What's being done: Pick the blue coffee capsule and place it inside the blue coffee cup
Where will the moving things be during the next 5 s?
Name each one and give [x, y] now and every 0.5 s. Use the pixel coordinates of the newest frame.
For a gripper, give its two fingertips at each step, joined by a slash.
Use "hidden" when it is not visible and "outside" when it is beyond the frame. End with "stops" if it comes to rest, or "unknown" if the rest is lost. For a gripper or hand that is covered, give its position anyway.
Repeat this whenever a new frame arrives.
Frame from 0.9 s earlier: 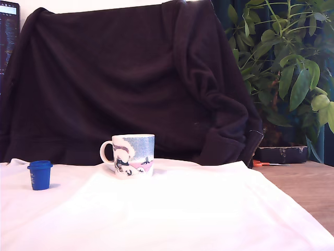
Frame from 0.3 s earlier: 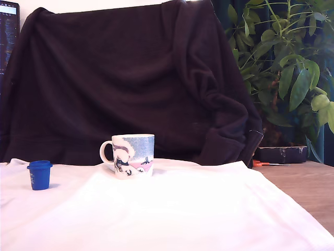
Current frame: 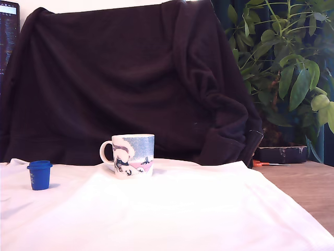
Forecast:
blue coffee capsule: [40, 175] [40, 175] [40, 175] [40, 175] [40, 175] [43, 168] [66, 138] [113, 114] [131, 133] hidden hidden
gripper: outside outside/[7, 86] outside/[25, 132] [20, 172]/[56, 169] [34, 177]/[67, 176] [42, 179]/[57, 179] [58, 145]/[69, 143] [119, 114]/[128, 112] [131, 125]/[149, 122] [119, 116]/[135, 114] [53, 72]/[54, 72]

